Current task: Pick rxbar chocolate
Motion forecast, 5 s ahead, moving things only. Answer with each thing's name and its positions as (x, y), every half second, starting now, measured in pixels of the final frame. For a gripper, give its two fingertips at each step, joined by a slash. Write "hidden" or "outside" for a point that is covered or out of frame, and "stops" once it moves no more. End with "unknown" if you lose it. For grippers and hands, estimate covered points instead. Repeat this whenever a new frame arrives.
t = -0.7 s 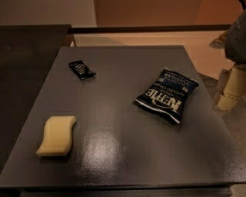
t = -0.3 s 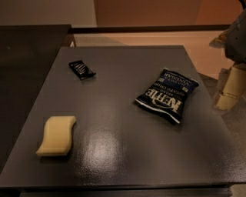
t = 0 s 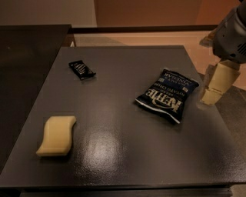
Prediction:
black rxbar chocolate bar: (82, 70) (82, 70) (82, 70) (82, 70) (82, 70) (82, 70) (82, 70) (82, 70) (82, 70) (83, 69) (87, 66)
robot gripper: (202, 106)/(200, 43) (168, 94)/(178, 41) (140, 87)/(157, 42) (115, 83)/(137, 45) (91, 79)/(116, 47) (79, 81)/(115, 53) (72, 83)/(116, 59) (74, 82)/(110, 64) (76, 80)/(104, 68) (82, 77)/(96, 70) (87, 73)/(96, 67)

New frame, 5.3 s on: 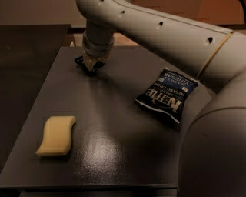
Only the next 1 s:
black rxbar chocolate bar: (90, 63) (95, 50) (95, 39)
robot gripper: (90, 70)/(98, 65) (96, 58)/(104, 52) (99, 48)/(105, 42)

